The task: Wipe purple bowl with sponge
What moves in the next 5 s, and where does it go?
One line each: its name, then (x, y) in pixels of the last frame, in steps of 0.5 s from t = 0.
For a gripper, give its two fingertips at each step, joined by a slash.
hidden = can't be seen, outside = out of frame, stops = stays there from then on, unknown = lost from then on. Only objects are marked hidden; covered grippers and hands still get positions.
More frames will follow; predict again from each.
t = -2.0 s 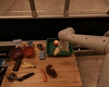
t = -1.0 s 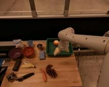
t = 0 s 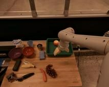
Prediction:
robot's right gripper: (55, 55)/(66, 52) (52, 55)/(62, 50) (42, 54)/(51, 48) (42, 55)/(51, 48) (36, 55)/(44, 47) (33, 57)/(41, 49) (34, 59)/(42, 52) (34, 60)/(43, 54) (35, 61)/(44, 55) (35, 62)/(44, 56) (37, 61)/(43, 57)

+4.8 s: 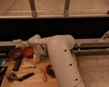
blue sponge: (42, 55) (41, 56) (39, 56) (39, 53) (39, 46) (31, 42) (29, 41) (25, 44) (19, 48) (15, 51) (16, 52)
robot's right gripper: (36, 62)/(44, 57) (39, 60)/(42, 58) (40, 59)/(40, 59) (40, 56)/(41, 55) (39, 49)/(40, 49) (32, 43)/(32, 43) (31, 43)/(31, 43) (27, 45)/(28, 44) (20, 51)/(20, 50) (18, 53)/(18, 52) (19, 54)/(19, 54)

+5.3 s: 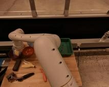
blue sponge: (16, 53) (16, 50) (19, 51) (17, 51) (18, 52) (20, 53) hidden (11, 53) (14, 54) (16, 53) (13, 52)
robot's right gripper: (19, 53)/(19, 53) (18, 51)/(18, 50) (21, 52)/(22, 52) (20, 52)/(20, 52) (19, 54)/(20, 53) (22, 54)/(22, 54) (19, 52)/(19, 51) (15, 53)/(15, 52) (17, 56)/(17, 56) (20, 54)/(20, 53) (16, 53)/(16, 52)

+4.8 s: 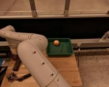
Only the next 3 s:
blue sponge: (15, 52) (11, 52) (12, 52) (12, 51) (12, 51) stops
robot's right gripper: (17, 53)/(18, 52) (14, 54)/(14, 53) (14, 54)/(14, 53) (13, 54)/(14, 53) (16, 53)/(17, 53) (17, 53)/(17, 53) (13, 53)/(13, 52)

